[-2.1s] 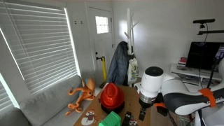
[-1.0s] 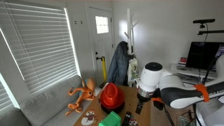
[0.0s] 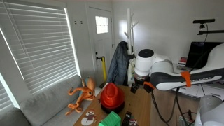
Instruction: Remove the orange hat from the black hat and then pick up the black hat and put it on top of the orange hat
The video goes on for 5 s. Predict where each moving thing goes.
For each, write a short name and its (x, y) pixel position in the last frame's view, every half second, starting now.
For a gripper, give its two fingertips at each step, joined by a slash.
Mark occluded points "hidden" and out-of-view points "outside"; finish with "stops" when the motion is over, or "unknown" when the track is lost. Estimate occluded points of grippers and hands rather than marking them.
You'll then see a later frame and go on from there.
orange hat: (112, 96) (112, 96) (112, 96) (112, 96) (113, 95) (114, 92) (123, 86) (135, 85) (139, 87) (139, 90) (139, 94)
gripper: (141, 85)/(134, 92) (132, 84)/(124, 89) (124, 85)/(115, 89) (119, 88)/(113, 91) (116, 89)/(114, 89) (115, 85)/(115, 85) (124, 78)/(123, 78) (139, 78)/(138, 78) (140, 79)/(139, 79) (142, 82)/(142, 82) (144, 83)/(141, 83)

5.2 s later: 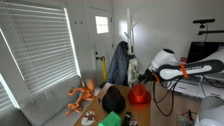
black hat: (114, 100) (114, 100) (114, 100) (114, 100) (114, 100) (112, 100) (114, 96) (118, 89) (125, 85) (136, 86) (140, 88)
gripper: (144, 83)/(139, 83) (140, 81)/(132, 80) (131, 83)/(123, 82) (124, 87)/(115, 86) (119, 89)/(113, 89) (115, 89)/(114, 89) (113, 85)/(112, 85) (115, 76)/(114, 76) (127, 73)/(126, 73) (137, 75)/(136, 75) (143, 78)/(142, 78)

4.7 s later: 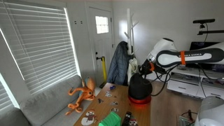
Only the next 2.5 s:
orange hat: (139, 95) (139, 95) (137, 96) (132, 97) (129, 98) (129, 98)
black hat: (140, 87) (140, 89) (137, 91) (132, 93) (129, 94) (129, 94)
gripper: (140, 76)/(139, 76) (143, 79)/(143, 79) (140, 81)/(139, 81) (133, 84)/(132, 83) (132, 82)/(128, 80) (139, 80)/(131, 78)

